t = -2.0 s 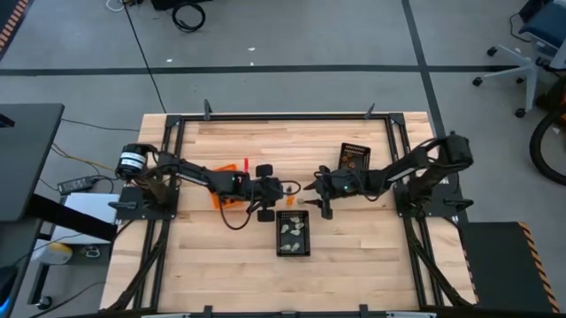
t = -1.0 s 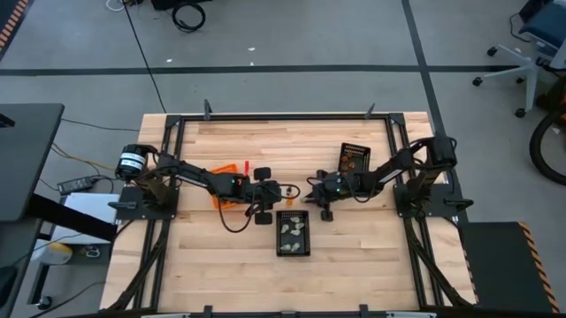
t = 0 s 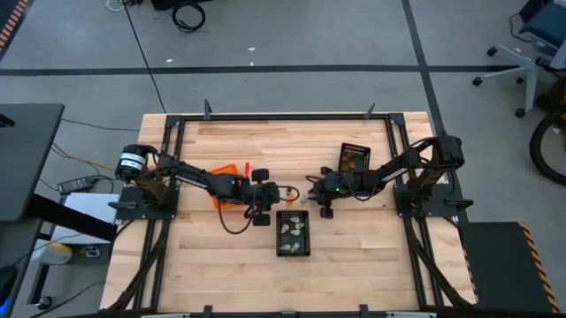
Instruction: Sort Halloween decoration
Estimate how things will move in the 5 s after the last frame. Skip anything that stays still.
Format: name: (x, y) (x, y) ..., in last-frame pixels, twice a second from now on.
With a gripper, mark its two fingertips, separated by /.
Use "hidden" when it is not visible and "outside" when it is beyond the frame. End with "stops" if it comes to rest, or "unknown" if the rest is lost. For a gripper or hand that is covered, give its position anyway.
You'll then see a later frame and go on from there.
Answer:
white ghost decoration: (303, 200) (304, 200) (304, 200) (304, 200) (304, 200) (306, 201) (309, 200) (309, 201) (299, 213) (292, 223) (293, 225)
robot's left gripper: (275, 195)/(275, 201) (274, 198)/(274, 205) (272, 200)/(272, 206) (271, 201)/(271, 207) (271, 201)/(271, 207) (270, 201)/(270, 207) (270, 201)/(270, 207) (270, 201)/(270, 207) (270, 201)/(270, 207) (273, 201)/(274, 207) (288, 184)/(289, 193)
robot's right gripper: (309, 199)/(309, 194) (308, 208)/(307, 195) (303, 204)/(303, 191) (300, 208)/(299, 194) (301, 207)/(300, 193) (305, 205)/(304, 196) (307, 201)/(307, 196) (304, 204)/(304, 198) (293, 225)/(291, 220) (292, 220)/(289, 210) (302, 200)/(302, 189)

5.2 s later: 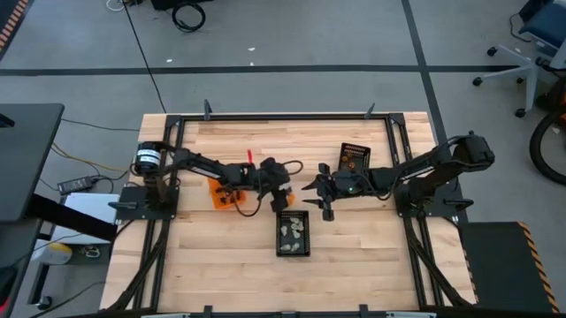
orange pumpkin decoration: (289, 203) hidden hidden hidden (285, 208) (285, 208) (284, 209) (305, 209) (320, 208) stops
orange pumpkin decoration: (291, 198) hidden hidden hidden hidden hidden hidden hidden (299, 199) (310, 200) (319, 201)
robot's left gripper: (288, 181)/(291, 191) (288, 185)/(291, 194) (290, 188)/(292, 195) (292, 187)/(294, 194) (284, 201)/(283, 209) (289, 202)/(286, 213) (287, 205)/(285, 214) (287, 206)/(285, 211) (296, 195)/(295, 200) (318, 183)/(317, 189) (308, 184)/(308, 190)
robot's right gripper: (302, 200)/(302, 190) (301, 200)/(301, 190) (302, 200)/(302, 190) (303, 201)/(302, 190) (303, 202)/(303, 192) (304, 203)/(303, 193) (304, 203)/(303, 193) (304, 202)/(304, 192) (313, 179)/(316, 169) (329, 162)/(335, 154) (323, 200)/(324, 190)

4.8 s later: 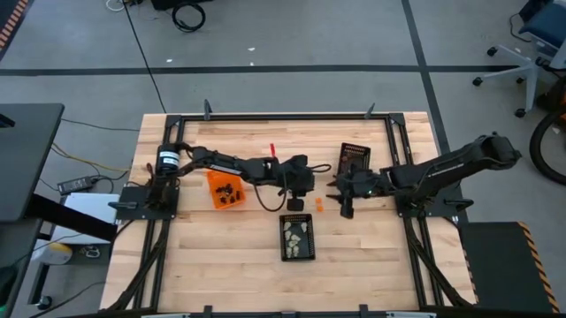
orange pumpkin decoration: (320, 208) (320, 208) (320, 208) (319, 207) (319, 205) (319, 203) (319, 201) hidden (348, 170) stops
robot's left gripper: (314, 183)/(314, 188) (306, 188)/(305, 193) (298, 189)/(297, 190) (287, 188)/(287, 189) stops
robot's right gripper: (326, 195)/(327, 185) (317, 205)/(319, 194) (316, 212)/(317, 199) (318, 209)/(319, 198) (317, 202)/(318, 196) (317, 201)/(318, 195) (318, 195)/(319, 190) (340, 166)/(344, 161) (348, 169)/(354, 163) (329, 185)/(333, 175) (324, 207)/(326, 194)

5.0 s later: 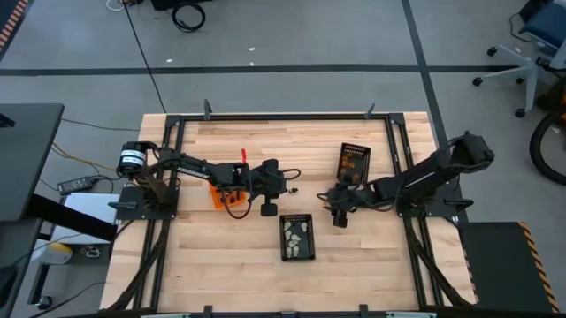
orange pumpkin decoration: (326, 201) hidden hidden hidden hidden (328, 201) (329, 201) (329, 201) (328, 201) (328, 199) (334, 190)
robot's right gripper: (324, 207)/(326, 194) (324, 205)/(325, 196) (322, 200)/(323, 195) (324, 201)/(325, 196) (326, 206)/(327, 196) (327, 205)/(329, 196) (327, 203)/(328, 196) (327, 203)/(328, 198) (326, 202)/(326, 199) (327, 201)/(327, 199) (329, 193)/(330, 191)

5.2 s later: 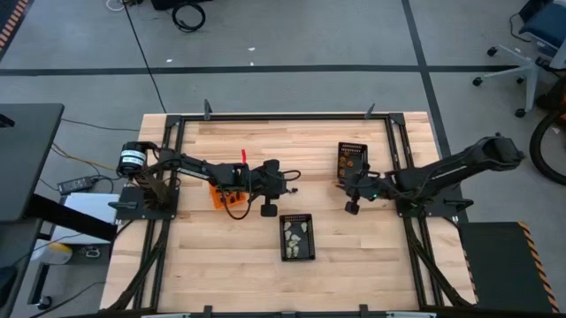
orange pumpkin decoration: (339, 185) (343, 176) (348, 168) stops
small black decoration: (294, 190) (294, 190) (294, 190) (294, 190) (294, 191) hidden hidden hidden (228, 186) stops
robot's left gripper: (288, 191)/(288, 191) (288, 191)/(288, 191) (290, 190)/(289, 191) (296, 184)/(296, 192) (294, 190)/(294, 194) (288, 191)/(288, 192) (253, 190)/(253, 192) (226, 190)/(227, 196) (225, 188)/(226, 196) (227, 175)/(229, 184) (226, 183)/(226, 191)
robot's right gripper: (336, 186)/(337, 184) (350, 174)/(352, 171) (341, 177)/(343, 171) (339, 175)/(341, 169) (338, 176)/(340, 170) (338, 177)/(340, 172) (337, 179)/(339, 174) (336, 179)/(338, 173) (349, 171)/(350, 166) (358, 163)/(360, 158) (355, 165)/(357, 160)

